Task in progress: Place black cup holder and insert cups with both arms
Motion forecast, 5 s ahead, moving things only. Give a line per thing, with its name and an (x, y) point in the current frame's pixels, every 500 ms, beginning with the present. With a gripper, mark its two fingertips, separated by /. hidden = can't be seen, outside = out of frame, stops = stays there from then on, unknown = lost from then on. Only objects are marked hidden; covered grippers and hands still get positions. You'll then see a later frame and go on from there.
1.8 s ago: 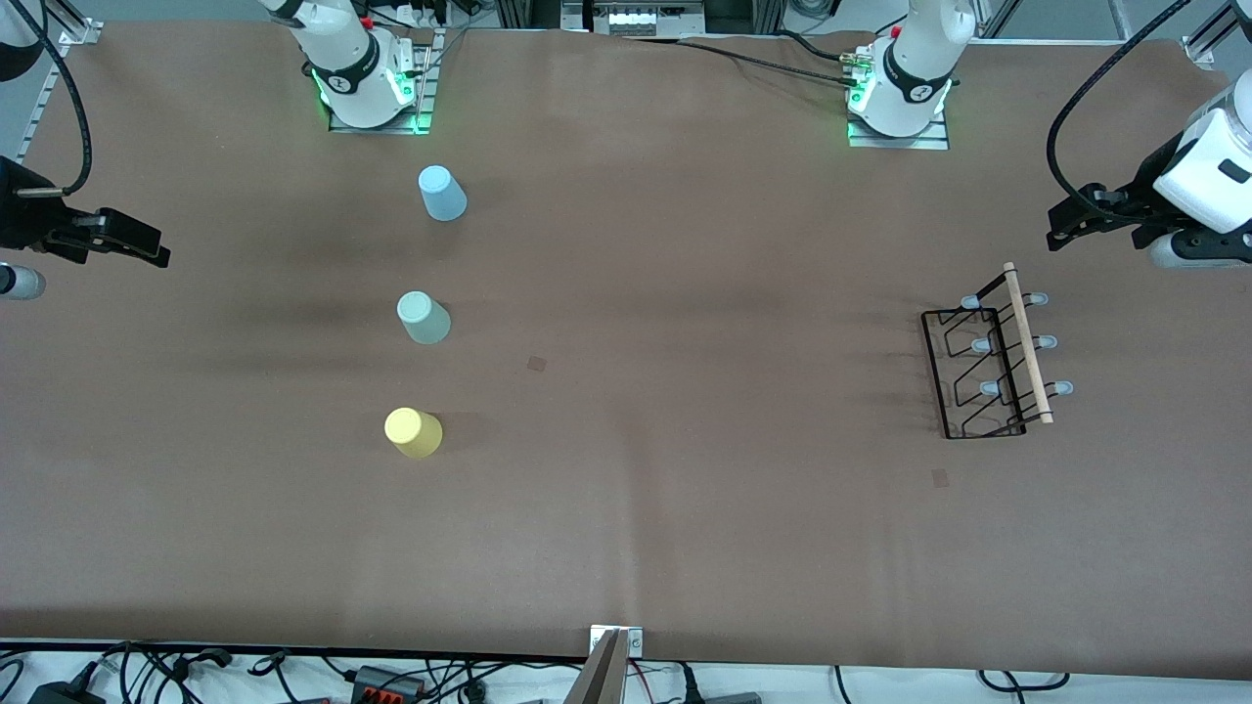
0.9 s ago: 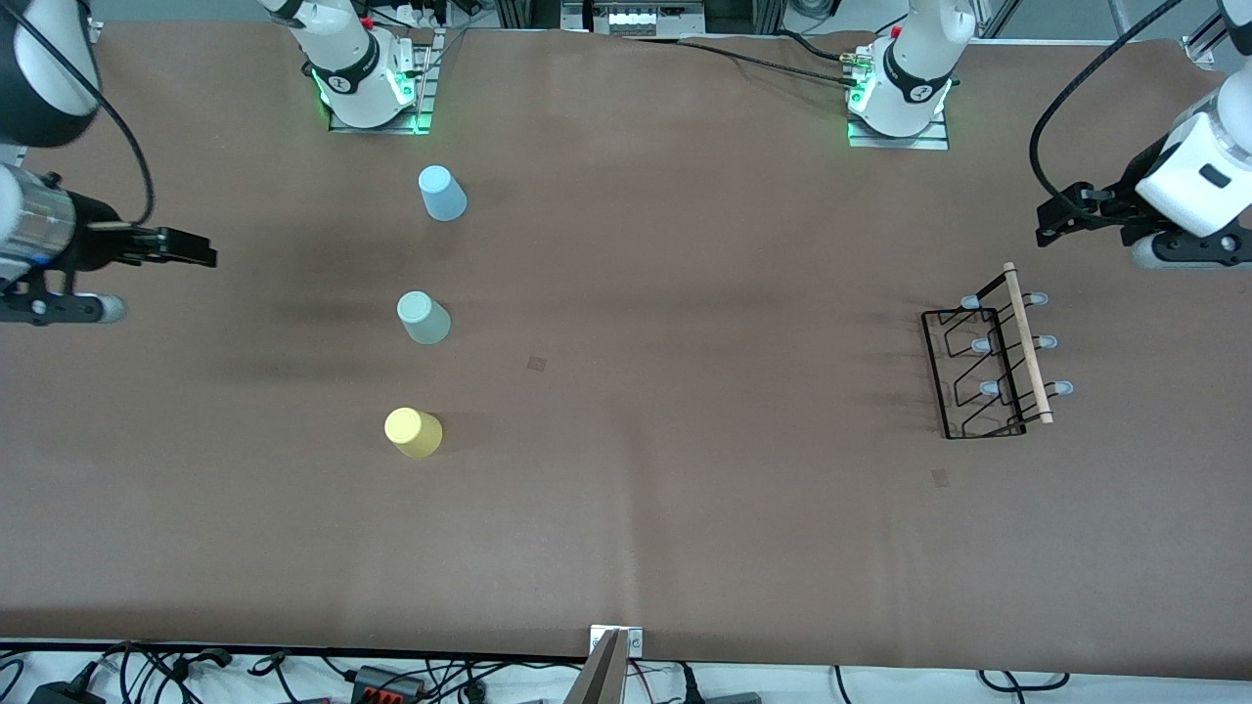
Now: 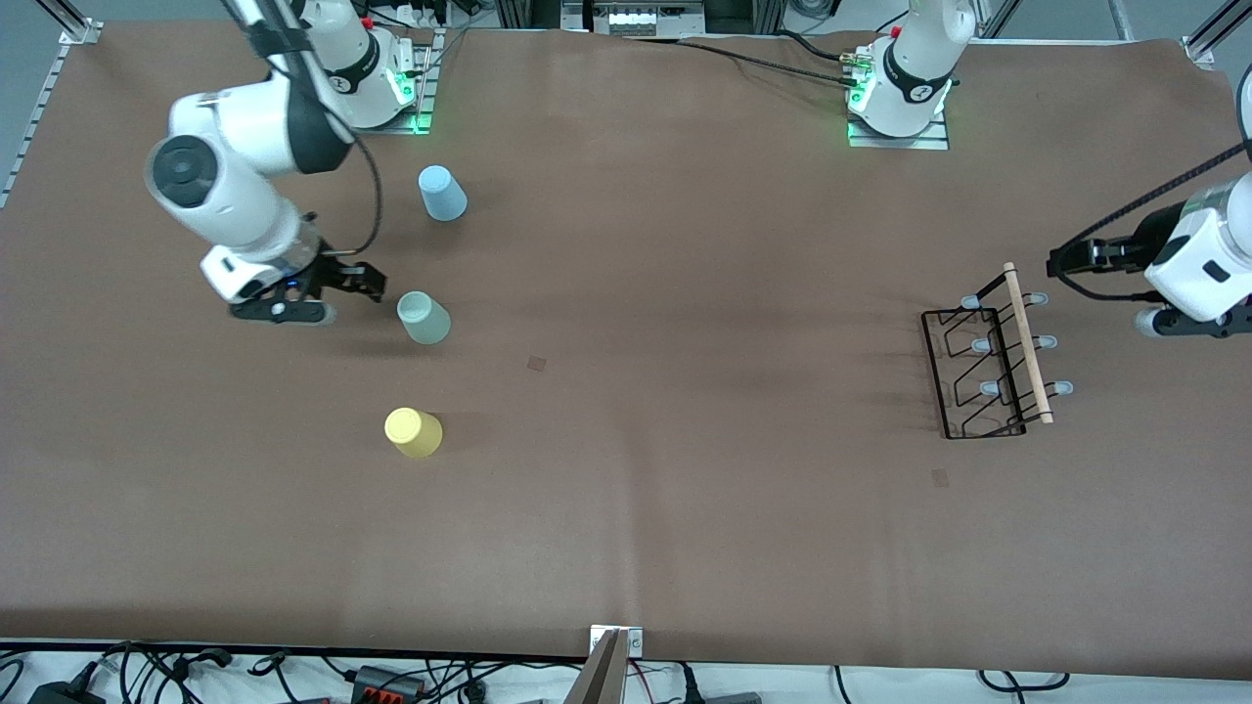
black wire cup holder with wooden handle: (990, 362) (990, 362) (990, 362) (990, 362) (995, 358) (1001, 354) (904, 329) (769, 315) (668, 312) (613, 312) (610, 315)
robot's left gripper: (1051, 269)/(1124, 266) (1035, 329)/(1101, 325) (1017, 346)/(1071, 343) (1005, 345)/(1045, 343) (1016, 344)/(1026, 344) (1031, 337)/(1042, 336) (935, 312)/(946, 314) (777, 289)/(787, 291) (641, 285)/(652, 287) (599, 287)/(609, 288) (597, 299)/(627, 302)
robot's right gripper: (319, 296)/(374, 298) (356, 308)/(408, 310) (386, 316)/(436, 316) (391, 314)/(440, 315) (398, 315)/(437, 316) (398, 314)/(433, 315) (386, 304)/(423, 305) stops

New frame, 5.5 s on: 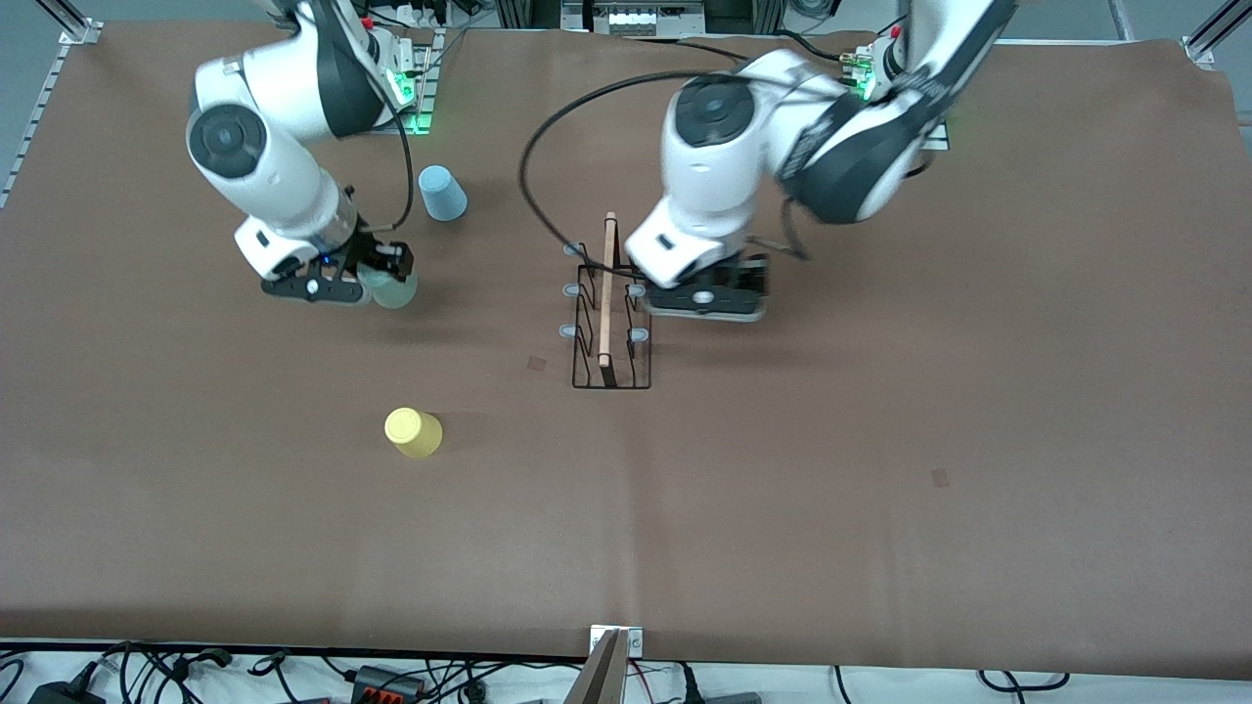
pale green cup: (387, 282) (476, 245) (554, 237) (570, 246) (572, 256) stops
yellow cup: (413, 432) (413, 432) (413, 432) (413, 432) (413, 432) (413, 432) (413, 432) (413, 432) (413, 432) (439, 421) (527, 347)
robot's left gripper: (669, 298)/(733, 302) (850, 311)/(925, 313) (966, 271)/(1034, 272) (1027, 266)/(1099, 267) (1059, 265)/(1137, 264) (1040, 266)/(1116, 266) (1037, 258)/(1114, 258) stops
robot's right gripper: (361, 275)/(401, 279) (455, 223)/(494, 237) (544, 220)/(580, 235) (547, 222)/(582, 237) (526, 229)/(579, 249) (358, 319)/(417, 322) (343, 398)/(400, 389) (371, 432)/(425, 422) (391, 442)/(428, 432) (409, 429)/(448, 420) (497, 342)/(540, 343)

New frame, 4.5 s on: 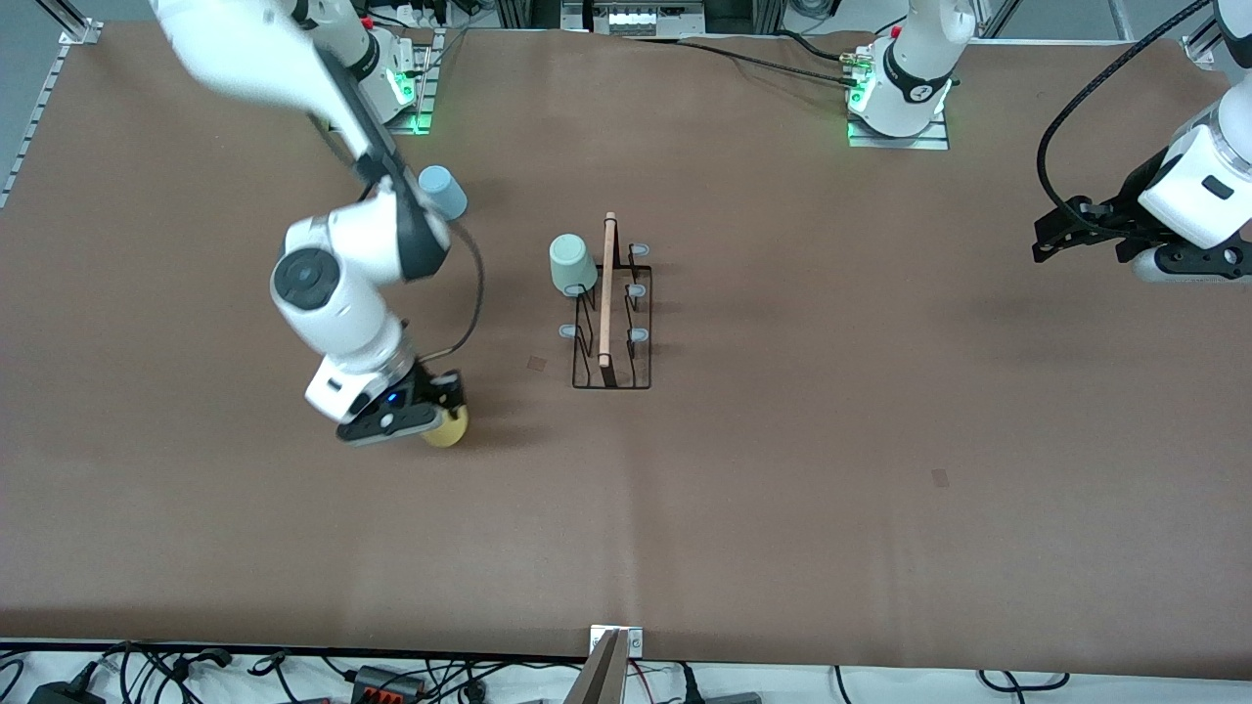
yellow cup: (440, 420) (531, 344) (555, 341) (571, 338) stops
robot's right gripper: (414, 424)/(454, 416) (501, 339)/(544, 341) (539, 332)/(580, 335) (528, 339)/(585, 345) (301, 320)/(369, 333) (57, 253)/(121, 280) (77, 213)/(142, 239) (83, 240)/(152, 255) (80, 243)/(151, 255) (64, 243)/(137, 253) (60, 245)/(134, 256)

